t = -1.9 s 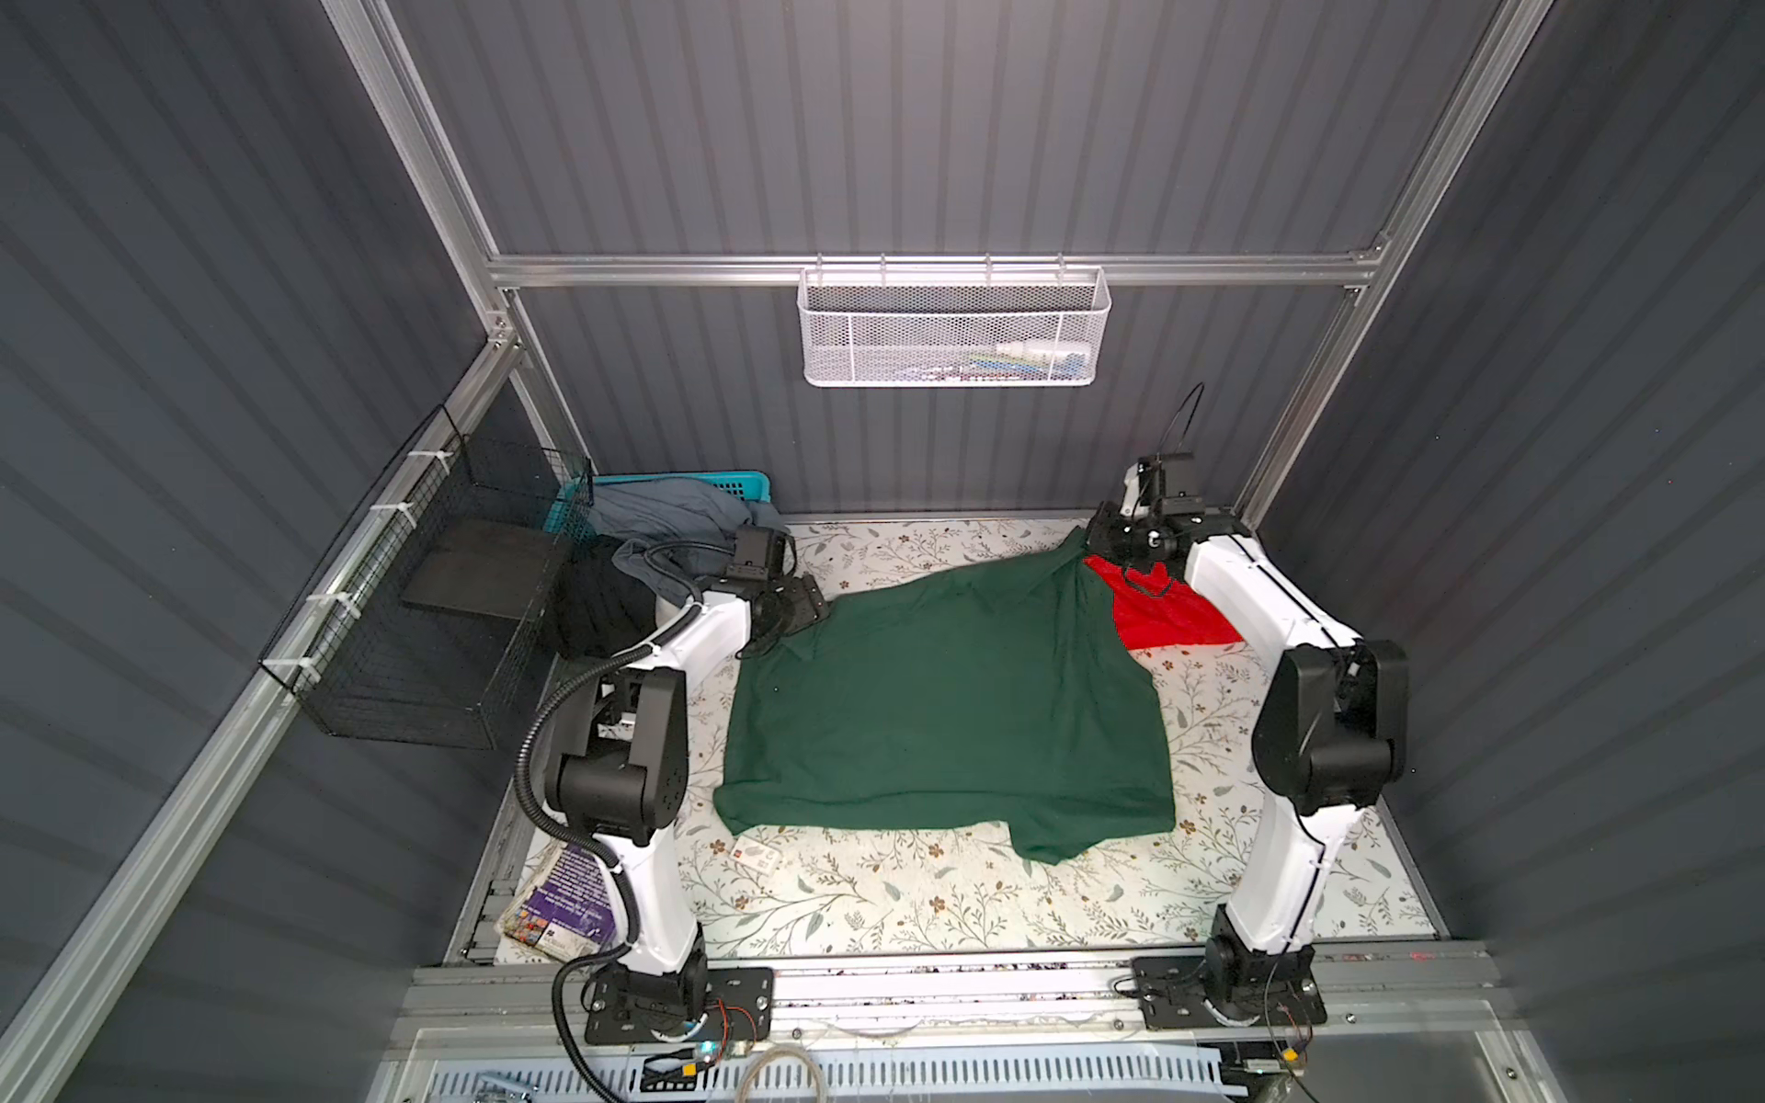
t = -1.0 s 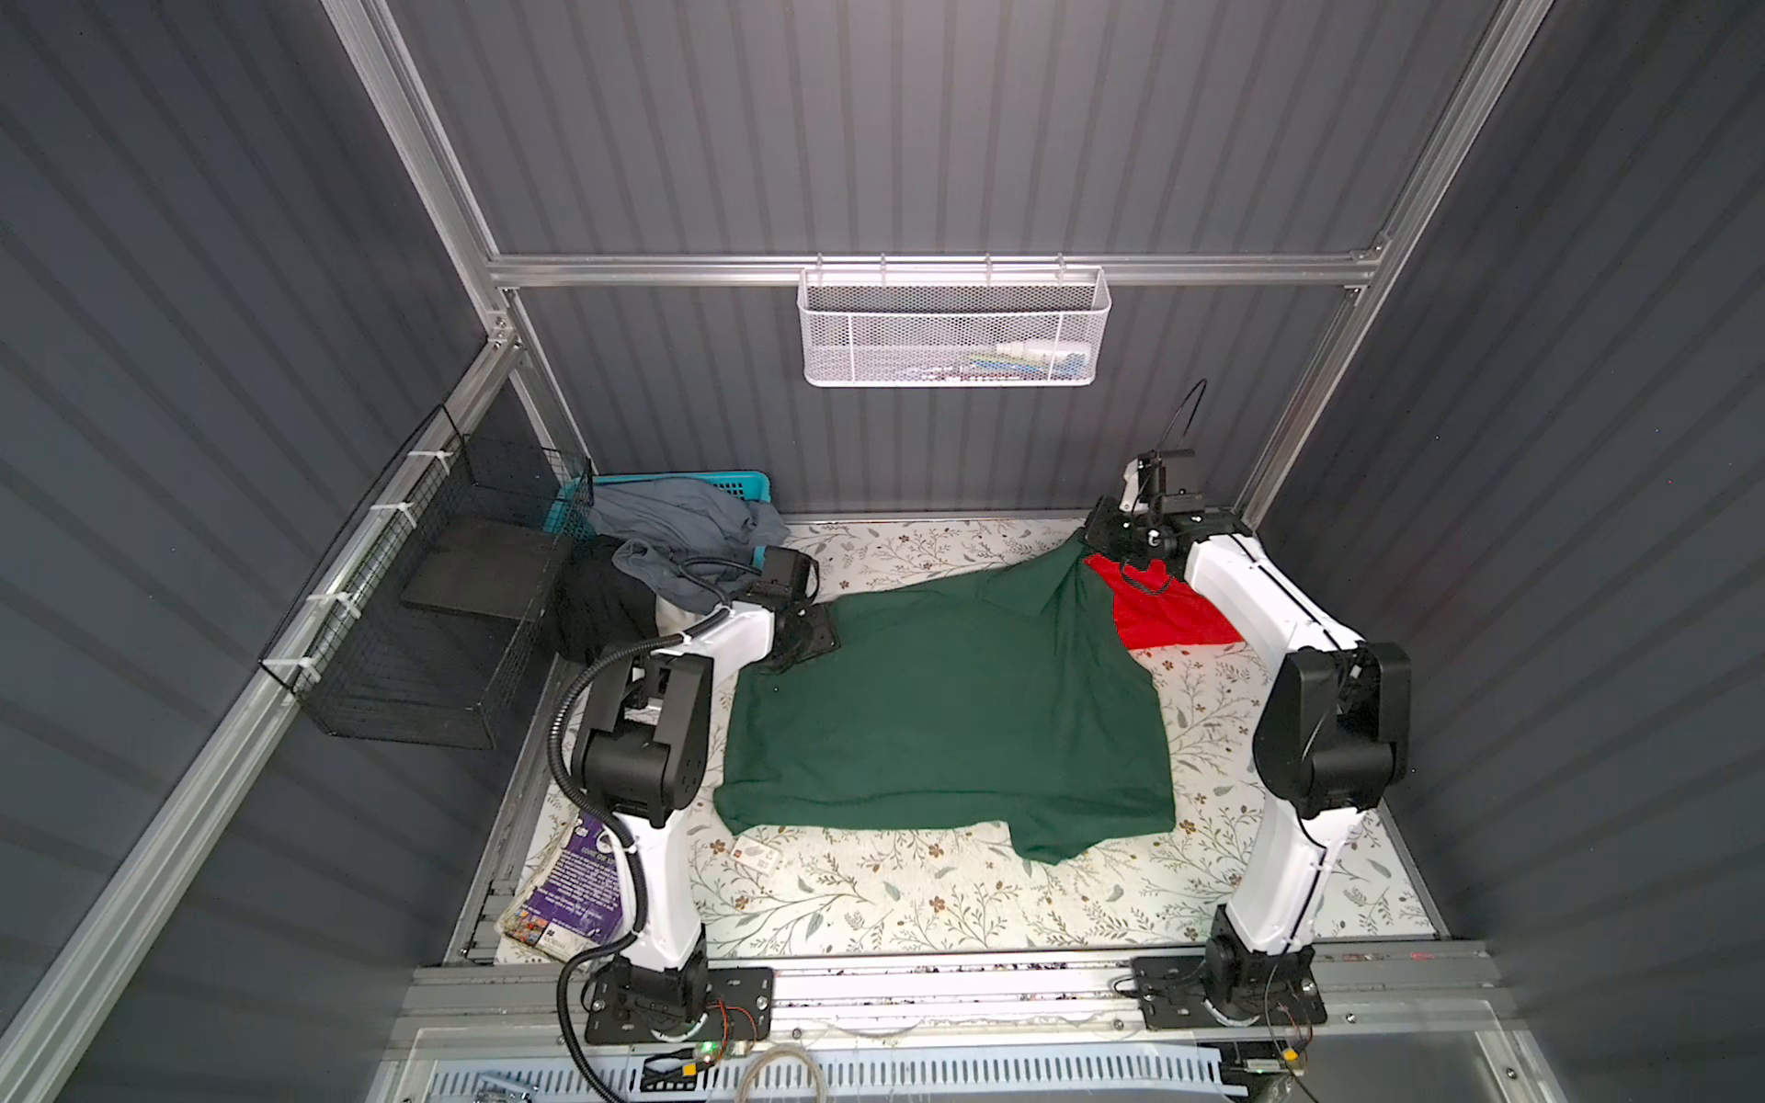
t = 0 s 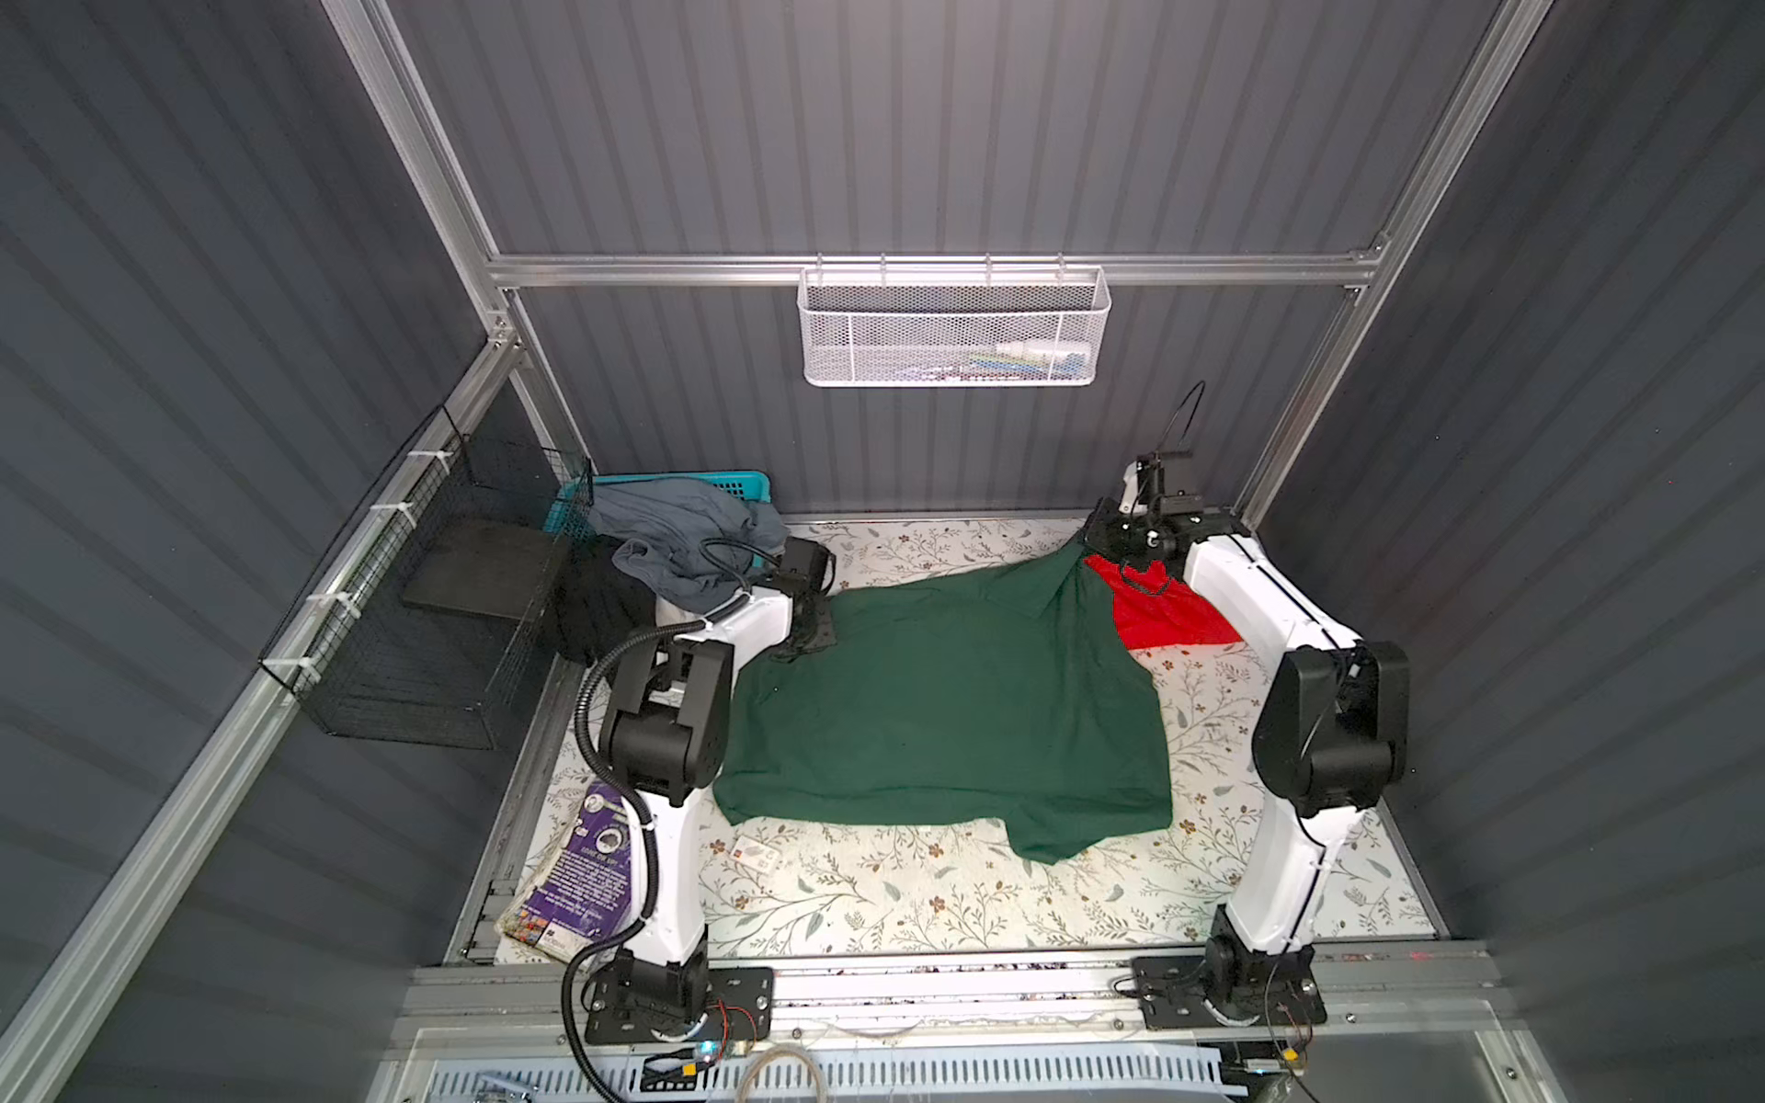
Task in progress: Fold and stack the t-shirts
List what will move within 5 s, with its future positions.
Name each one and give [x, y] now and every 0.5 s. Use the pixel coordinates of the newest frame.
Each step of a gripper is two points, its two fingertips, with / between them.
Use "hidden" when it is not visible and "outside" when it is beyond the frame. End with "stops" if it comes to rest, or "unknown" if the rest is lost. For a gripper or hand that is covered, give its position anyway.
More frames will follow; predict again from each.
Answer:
robot's left gripper: [797, 640]/[808, 637] [798, 613]/[799, 613] [786, 589]/[787, 589] [784, 589]/[785, 589] [781, 601]/[782, 601] stops
robot's right gripper: [1084, 532]/[1084, 532] [1085, 533]/[1085, 533] [1085, 520]/[1085, 520] [1095, 534]/[1095, 534] [1107, 576]/[1107, 576] [1114, 605]/[1114, 605] [1115, 638]/[1115, 638] [1120, 649]/[1120, 649] [1114, 633]/[1114, 633] [1111, 672]/[1111, 672] [1101, 702]/[1101, 703]

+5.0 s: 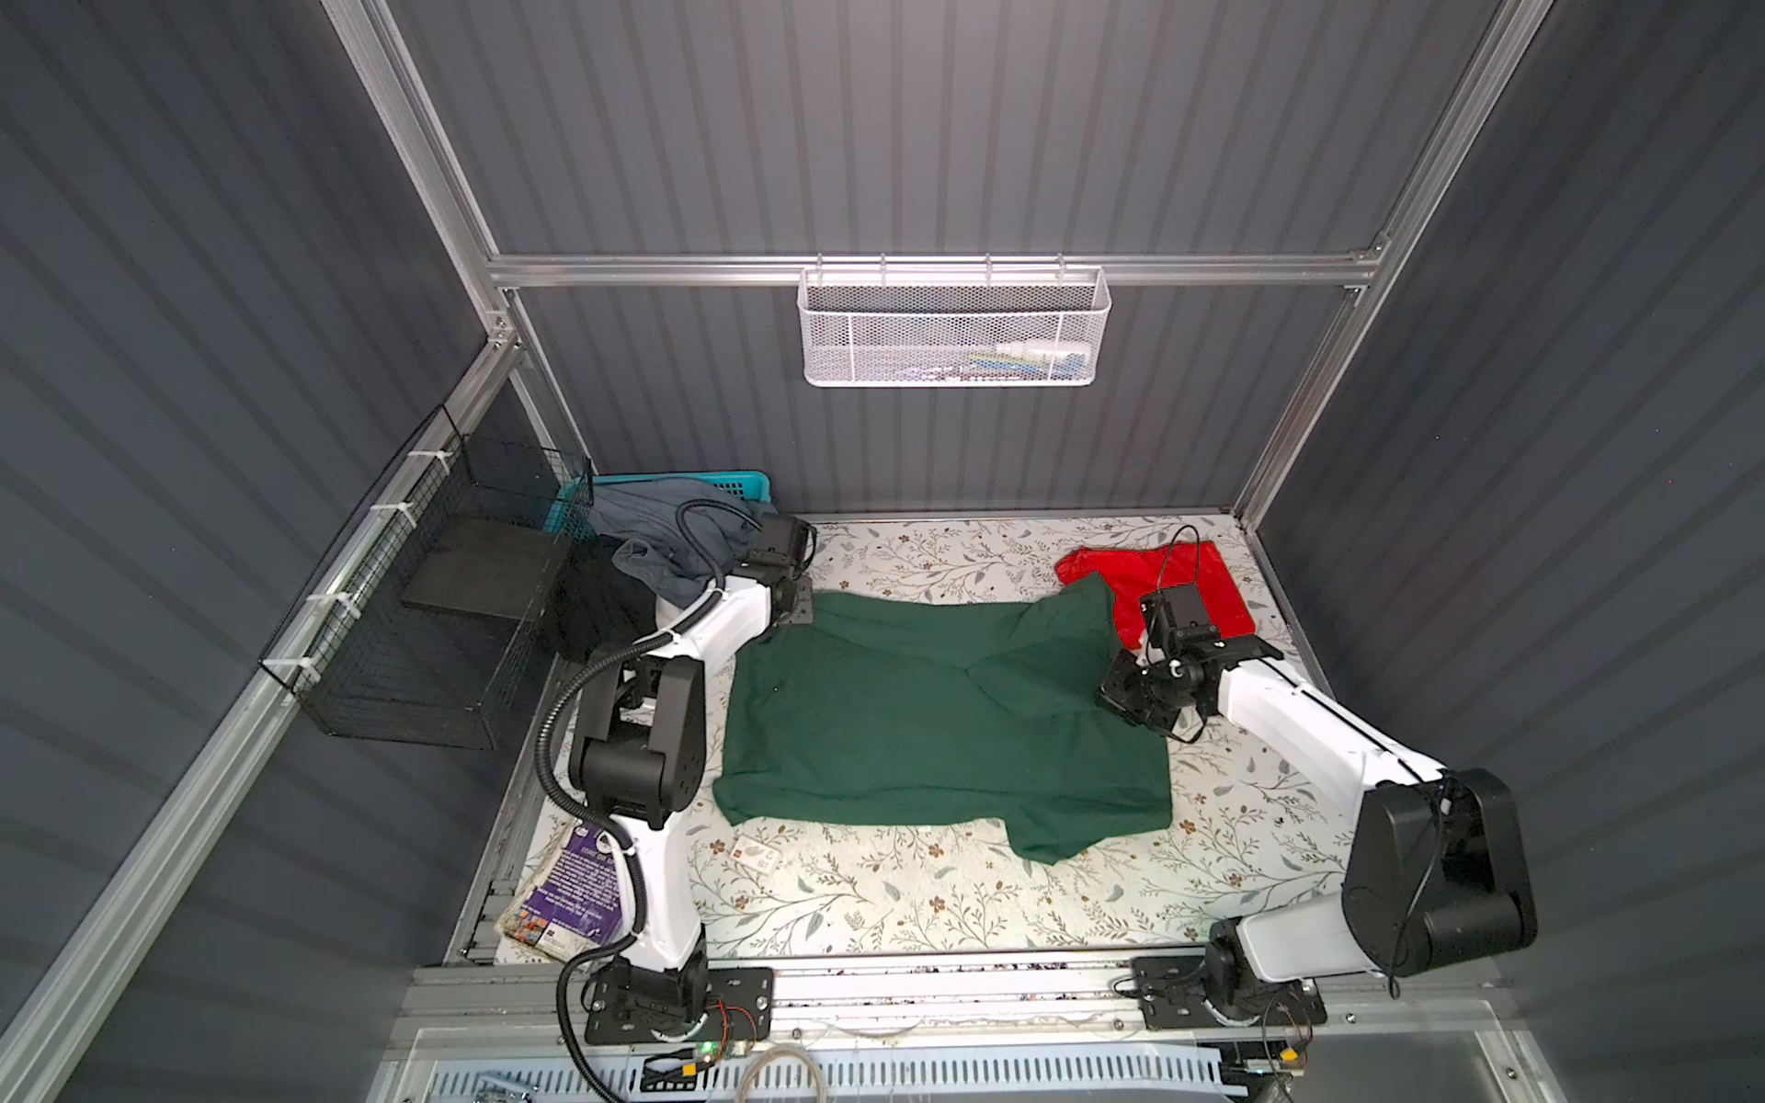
robot's left gripper: [774, 604]/[775, 604] [774, 604]/[776, 604] [769, 604]/[775, 604] [781, 611]/[784, 612] [774, 640]/[790, 645] [716, 671]/[767, 654] [758, 694]/[776, 665] [766, 694]/[775, 659] [777, 680]/[779, 646] [781, 672]/[784, 639] [761, 630]/[773, 601]
robot's right gripper: [1101, 702]/[1101, 703] [1084, 682]/[1119, 702] [1081, 622]/[1113, 638] [1078, 620]/[1107, 634] [1078, 615]/[1105, 627] [1076, 615]/[1103, 627] [1078, 618]/[1104, 631] [1084, 621]/[1111, 634] stops

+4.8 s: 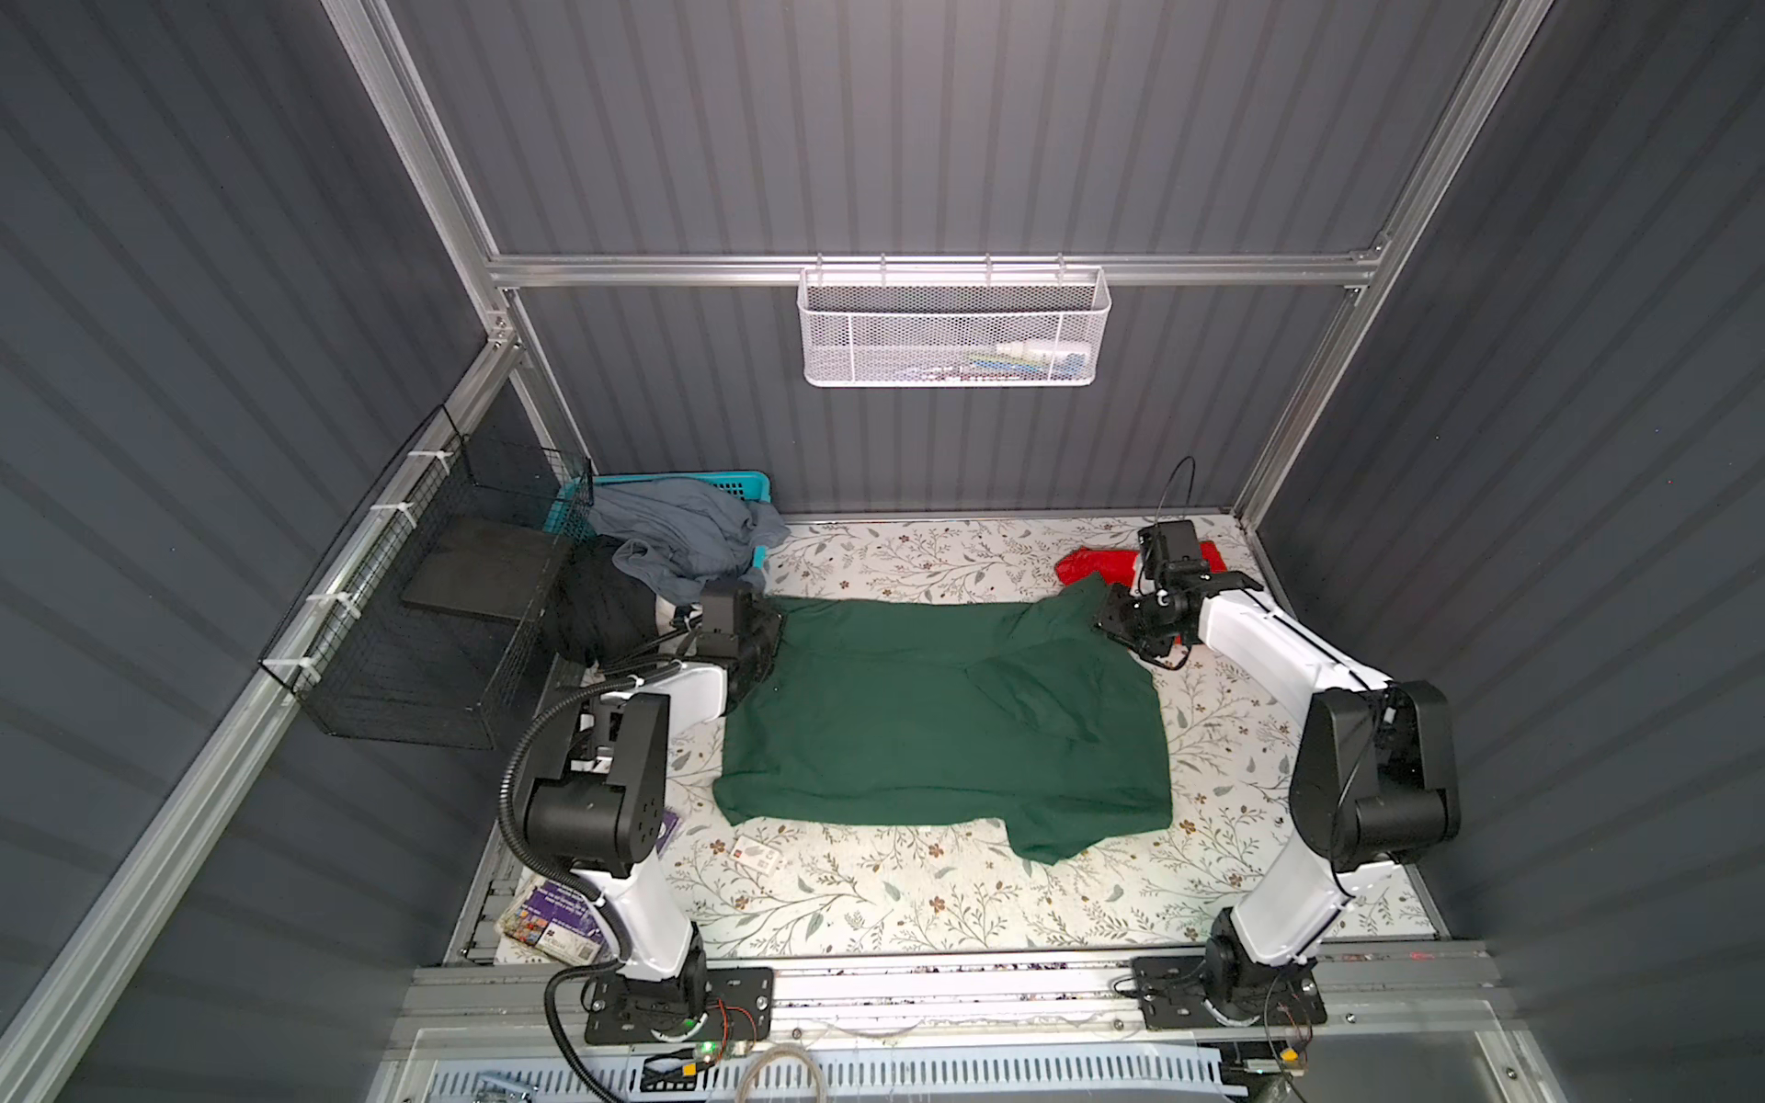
robot's left gripper: [767, 640]/[775, 608] [761, 622]/[778, 596] [752, 649]/[773, 619] [758, 673]/[786, 664] [748, 663]/[775, 658] [754, 640]/[780, 635] [753, 633]/[779, 628] [755, 619]/[784, 613] [765, 613]/[800, 605] [768, 622]/[808, 614] [773, 605]/[804, 599]

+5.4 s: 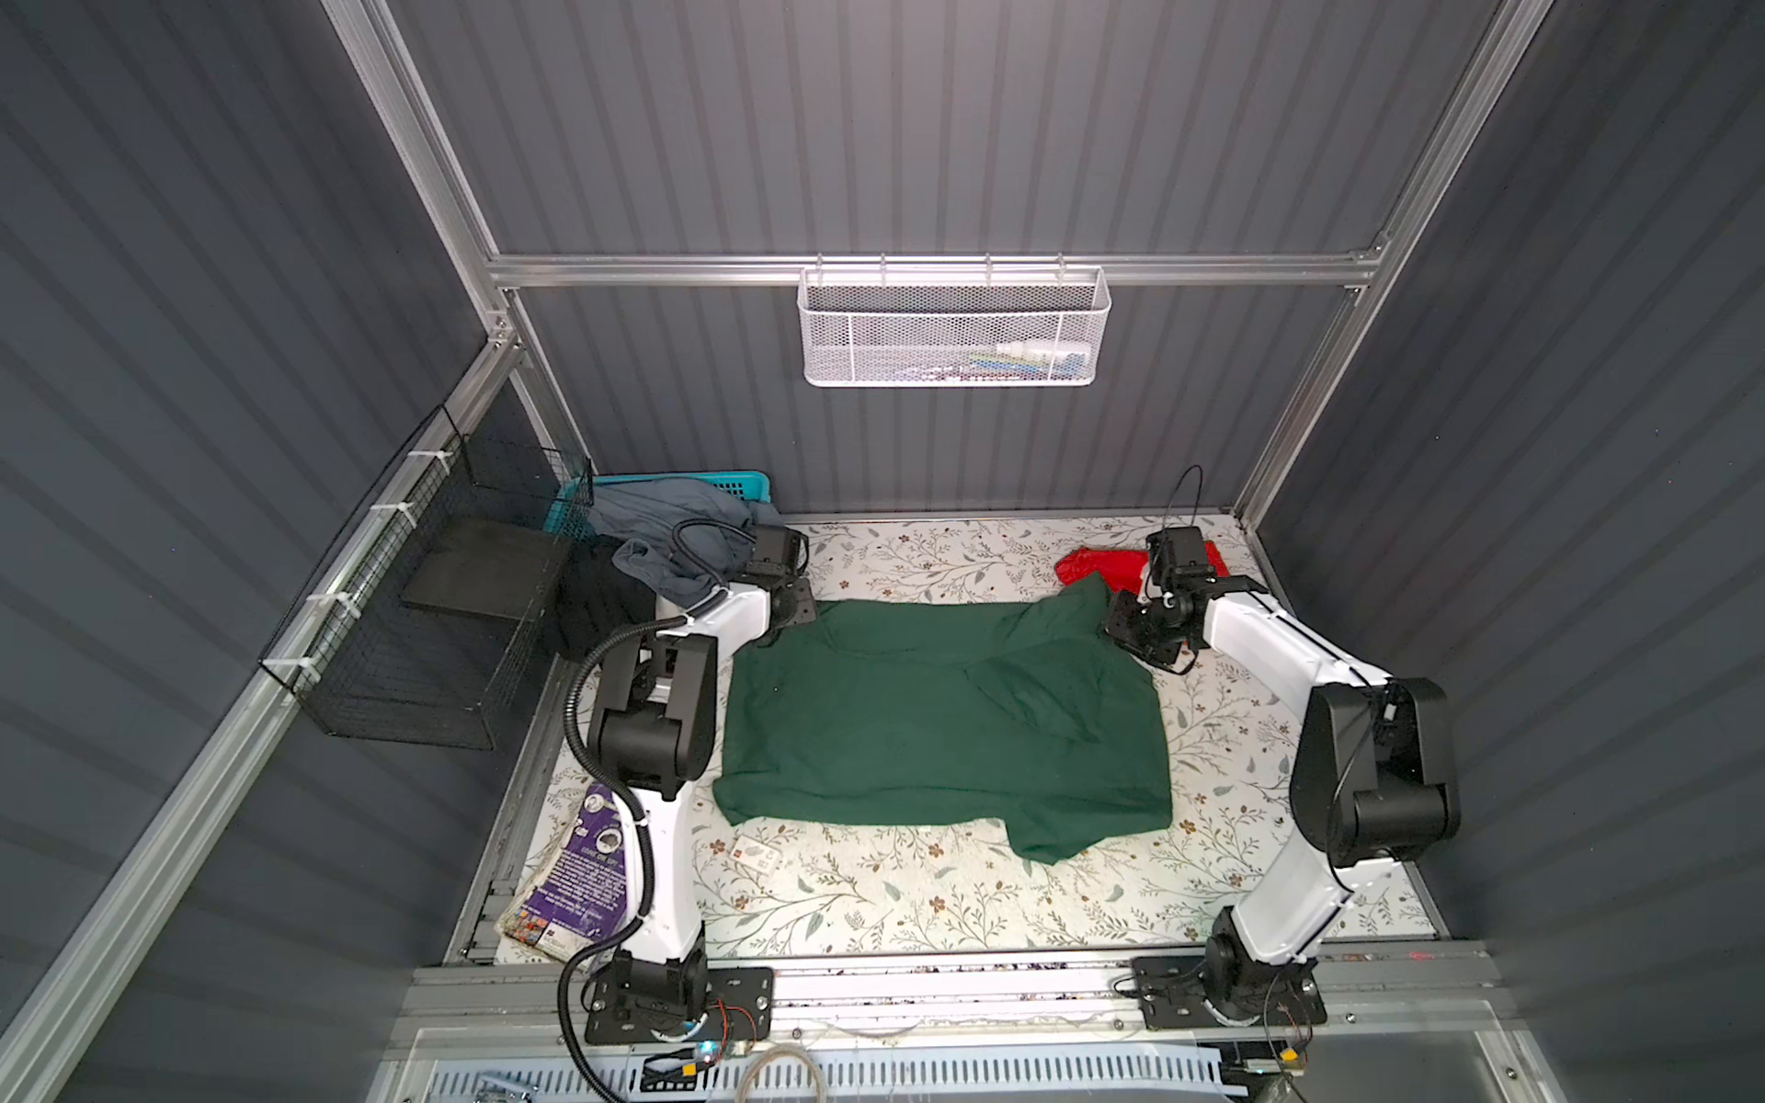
robot's left gripper: [781, 607]/[789, 606] [766, 621]/[766, 621] [726, 644]/[726, 644] [725, 638]/[726, 638] [711, 671]/[728, 672] [672, 672]/[735, 650] [706, 686]/[769, 661] [705, 683]/[768, 658] [700, 683]/[764, 659] [688, 694]/[753, 670] [674, 721]/[743, 696]
robot's right gripper: [1098, 631]/[1124, 644] [1098, 631]/[1125, 644] [1099, 630]/[1126, 643] [1105, 631]/[1131, 645] [1098, 636]/[1123, 649] [1098, 624]/[1124, 638] [1088, 610]/[1111, 622] [1098, 611]/[1098, 611] [1122, 605]/[1123, 605] [1133, 612]/[1133, 612] [1126, 613]/[1184, 636]

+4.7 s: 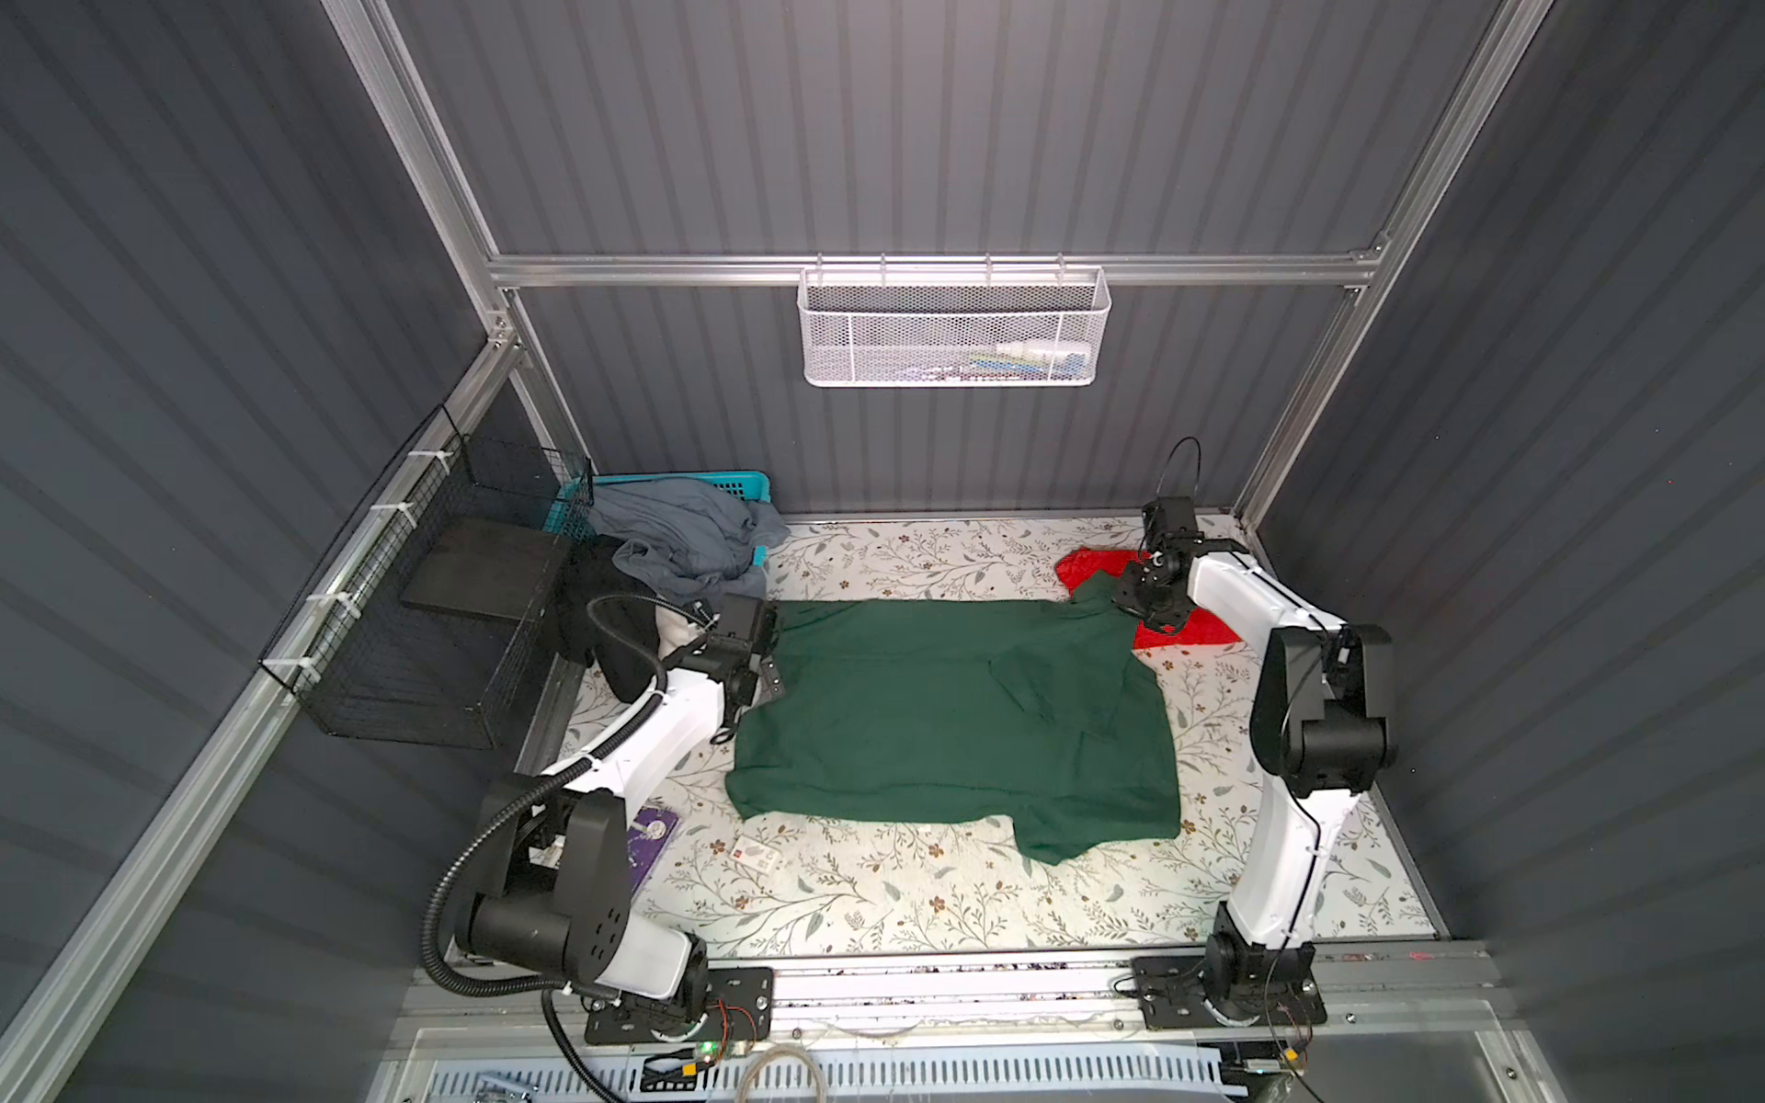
robot's left gripper: [685, 702]/[751, 679] [681, 749]/[751, 722] [712, 787]/[775, 756] [725, 805]/[777, 775] [732, 812]/[776, 787] [739, 812]/[769, 796] [751, 809]/[754, 808] [745, 809]/[746, 808] [723, 771]/[723, 771] [710, 775]/[711, 775] [707, 773]/[708, 773]
robot's right gripper: [1130, 606]/[1141, 610] [1139, 653]/[1199, 680] [1120, 751]/[1169, 772] [1085, 831]/[1119, 837] [1055, 856]/[1087, 856] [1041, 863]/[1073, 861] [1041, 863]/[1066, 862] [1053, 854]/[1053, 854] [1062, 811]/[1062, 811] [1090, 788]/[1090, 788] [1073, 774]/[1073, 774]

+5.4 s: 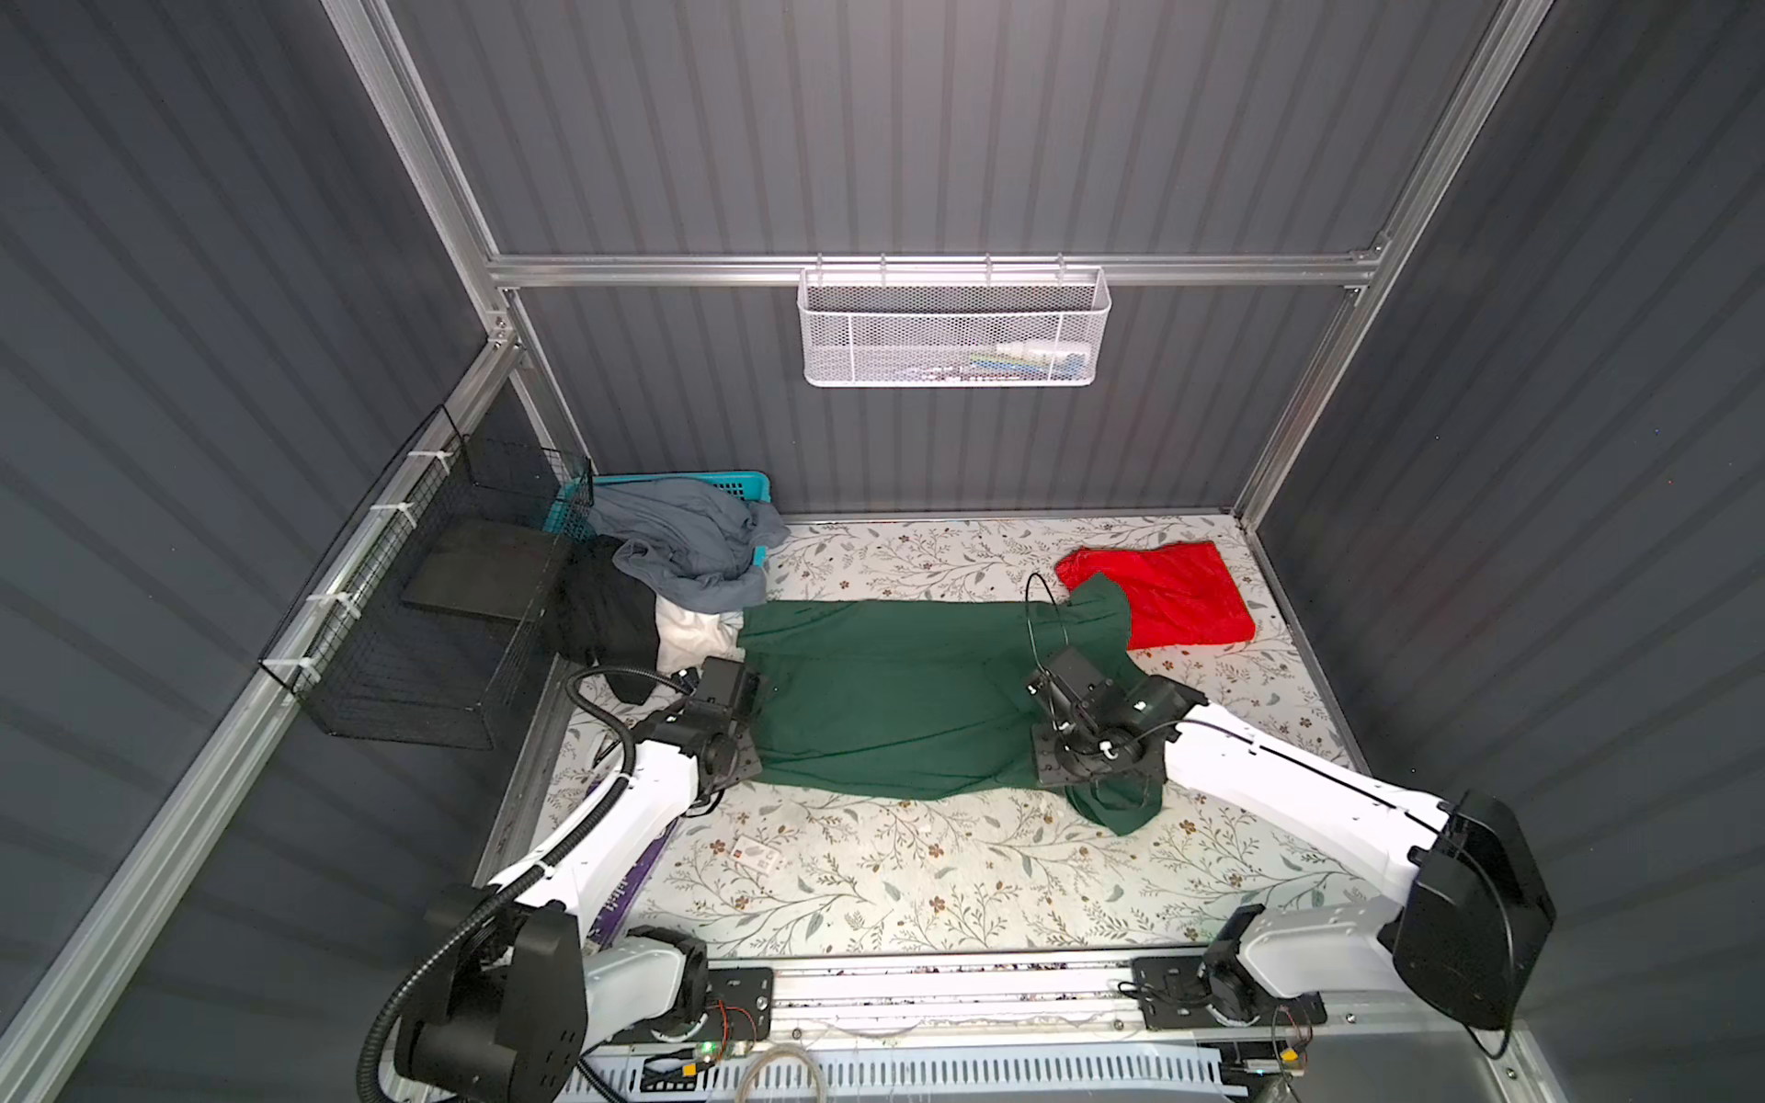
robot's left gripper: [713, 766]/[714, 766] [716, 748]/[716, 748] [716, 744]/[717, 743] [708, 737]/[709, 737] [712, 705]/[712, 705] [722, 706]/[723, 706] stops
robot's right gripper: [1052, 759]/[1053, 759] [1049, 731]/[1050, 731] [1039, 713]/[1039, 713] [1051, 697]/[1051, 697] [1061, 676]/[1061, 676] [1034, 671]/[1065, 670] [1064, 702]/[1105, 702] [1074, 758]/[1104, 759] [1089, 750]/[1090, 750] [1093, 673]/[1093, 673] [1102, 645]/[1102, 644]

